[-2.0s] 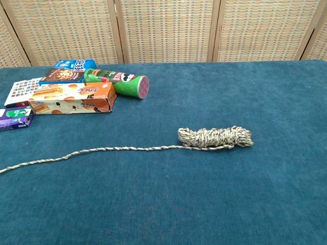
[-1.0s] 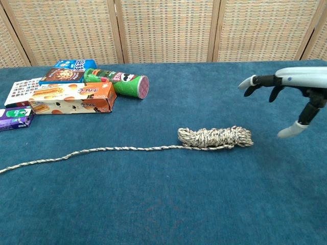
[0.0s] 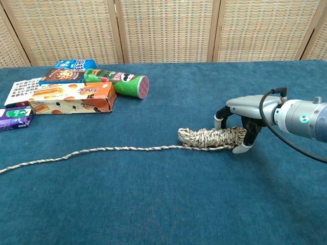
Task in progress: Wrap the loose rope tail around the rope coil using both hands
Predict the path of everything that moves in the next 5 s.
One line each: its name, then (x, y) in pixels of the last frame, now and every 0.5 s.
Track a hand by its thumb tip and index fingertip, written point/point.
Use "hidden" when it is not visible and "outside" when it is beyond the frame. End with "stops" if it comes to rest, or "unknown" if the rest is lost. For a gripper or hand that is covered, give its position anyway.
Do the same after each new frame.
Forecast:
beige speckled rope coil: (216, 138) (216, 137) (234, 124) (241, 126) (239, 128) (238, 128) (237, 126) (237, 127) (236, 125) (221, 114) (179, 88)
left robot hand: outside outside outside (0, 152)/(10, 131) (34, 161)/(37, 145) (46, 164)/(50, 153) (48, 163)/(49, 157) (45, 159)/(45, 156) (43, 154)/(43, 152) (38, 136)/(38, 133) (20, 105)/(20, 102)
right robot hand: (233, 152)/(218, 131) (226, 143)/(219, 131) (245, 131)/(237, 117) (254, 134)/(244, 118) (252, 136)/(242, 121) (250, 135)/(241, 120) (250, 134)/(240, 119) (250, 134)/(240, 119) (249, 134)/(239, 118) (235, 122)/(225, 106) (192, 97)/(185, 81)

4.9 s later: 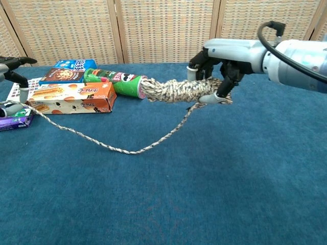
beige speckled rope coil: (186, 91) (153, 77) (153, 90) (148, 108) (135, 123) (121, 125) (111, 88) (128, 42) (163, 19) (189, 12) (189, 28)
left robot hand: (22, 106)/(22, 104) (11, 99)/(12, 96) (16, 49)/(17, 45) outside outside outside outside (68, 40)/(67, 37) (63, 58)/(63, 55) (48, 89)/(50, 86) (45, 88)/(47, 84)
right robot hand: (200, 100)/(192, 83) (162, 86)/(159, 70) (162, 97)/(160, 83) (157, 115)/(153, 101) (147, 130)/(142, 115) (137, 133)/(130, 116) (127, 102)/(124, 82) (138, 56)/(140, 39) (165, 29)/(170, 14) (187, 20)/(195, 6) (191, 38)/(198, 24)

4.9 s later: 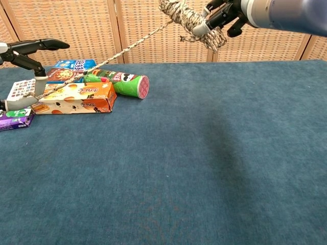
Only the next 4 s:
beige speckled rope coil: (193, 21) (176, 55) (157, 79) (147, 93) (134, 74) (137, 38) (160, 36) (166, 37) (165, 35)
left robot hand: (37, 100)/(38, 96) (78, 44)/(80, 38) outside outside (99, 7)/(97, 3) (103, 36)/(102, 33) (98, 60)/(97, 56) (95, 81)/(97, 44) (58, 78)/(59, 14)
right robot hand: (193, 32)/(201, 17) (184, 64)/(185, 49) (168, 86)/(165, 71) (161, 101)/(154, 84) (148, 86)/(143, 66) (146, 51)/(147, 34) (164, 48)/(169, 32) (170, 49)/(175, 34) (170, 47)/(175, 31)

